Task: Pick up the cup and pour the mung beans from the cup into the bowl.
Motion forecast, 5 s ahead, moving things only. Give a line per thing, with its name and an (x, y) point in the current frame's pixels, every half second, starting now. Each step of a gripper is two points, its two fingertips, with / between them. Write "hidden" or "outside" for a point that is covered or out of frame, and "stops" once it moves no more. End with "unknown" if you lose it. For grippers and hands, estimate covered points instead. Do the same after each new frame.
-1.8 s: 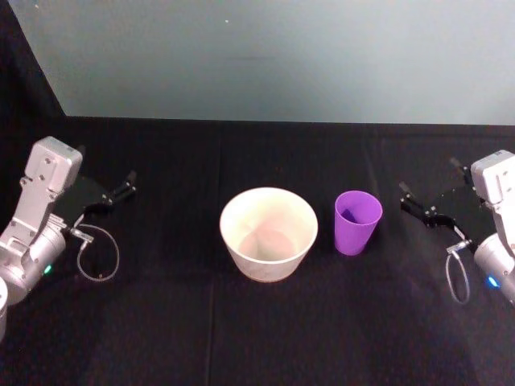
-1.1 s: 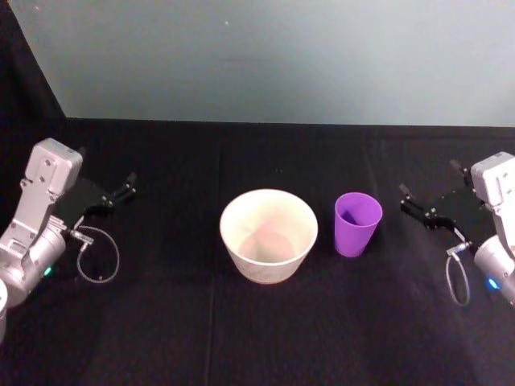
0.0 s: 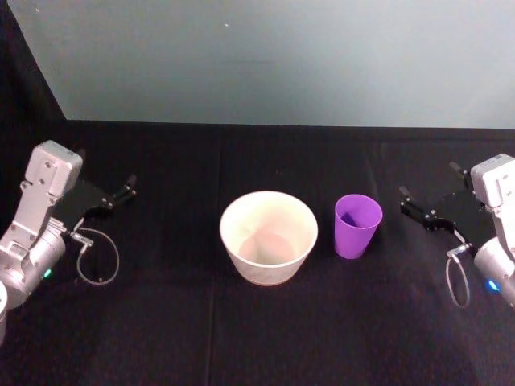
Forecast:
robot's right gripper: (400, 187)/(447, 163) (403, 188)/(451, 164) (415, 224)/(460, 201) (375, 255)/(414, 227) (362, 251)/(399, 223) (349, 240)/(386, 213) (332, 233)/(368, 206) (329, 223)/(365, 198) (328, 219)/(365, 194) (328, 219)/(365, 195) (332, 215)/(360, 197)

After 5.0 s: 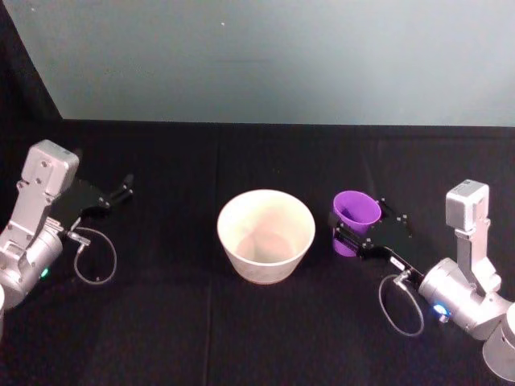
purple plastic cup: (355, 222) (357, 220) (384, 170) (403, 128) (419, 88) (417, 88) (416, 88) stops
robot's right gripper: (332, 215)/(360, 197) (332, 215)/(360, 197) (357, 163)/(388, 145) (384, 89)/(419, 70) (390, 71)/(426, 52) stops

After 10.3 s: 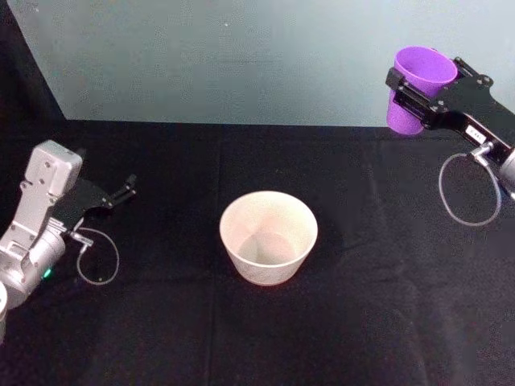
purple plastic cup: (419, 88) (415, 88) (415, 88) (414, 88) (373, 92) (345, 130) (326, 152) (318, 167) (319, 173) (321, 177) (321, 176)
mung beans: hidden hidden hidden hidden hidden hidden (336, 159) (330, 171) (325, 178) (319, 186) (313, 189)
robot's right gripper: (390, 72)/(426, 53) (390, 72)/(426, 53) (390, 72)/(426, 53) (388, 74)/(424, 54) (347, 82)/(380, 63) (320, 135)/(349, 105) (304, 172)/(321, 132) (303, 183)/(314, 142) (305, 191)/(308, 152) (302, 197)/(299, 161) (299, 199)/(292, 165)

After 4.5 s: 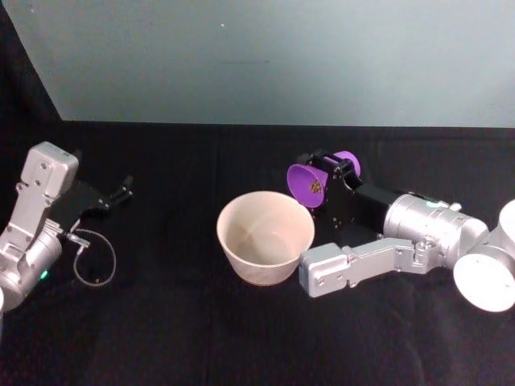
purple plastic cup: (321, 177) (321, 176) (321, 175) (323, 168) (322, 166) (321, 164) (321, 160) (324, 154) (340, 131) (359, 123) (359, 119)
mung beans: (319, 186) (313, 189) (308, 191) (298, 200) (271, 234) (267, 241) (264, 247) stops
robot's right gripper: (302, 197)/(299, 161) (299, 199)/(292, 165) (301, 195)/(292, 164) (302, 192)/(292, 162) (302, 189)/(290, 161) (302, 184)/(287, 159) (303, 182)/(286, 159) (306, 172)/(297, 142) (319, 143)/(343, 105) (335, 118)/(367, 93) (336, 116)/(369, 91)

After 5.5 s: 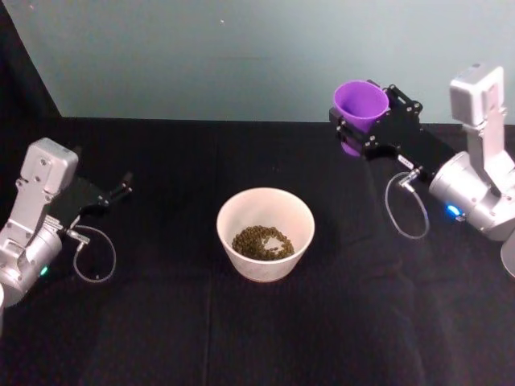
purple plastic cup: (360, 116) (389, 133) (375, 175) (360, 199) (354, 207) (352, 209) (352, 211) (354, 211) (353, 211) (352, 213) (352, 216)
robot's right gripper: (335, 113)/(368, 88) (367, 126)/(397, 108) (354, 167)/(382, 148) (340, 193)/(366, 173) (332, 200)/(358, 178) (329, 204)/(355, 182) (330, 204)/(355, 183) (329, 206)/(353, 185) (329, 206)/(353, 185) (325, 211)/(358, 182) (328, 200)/(362, 170)

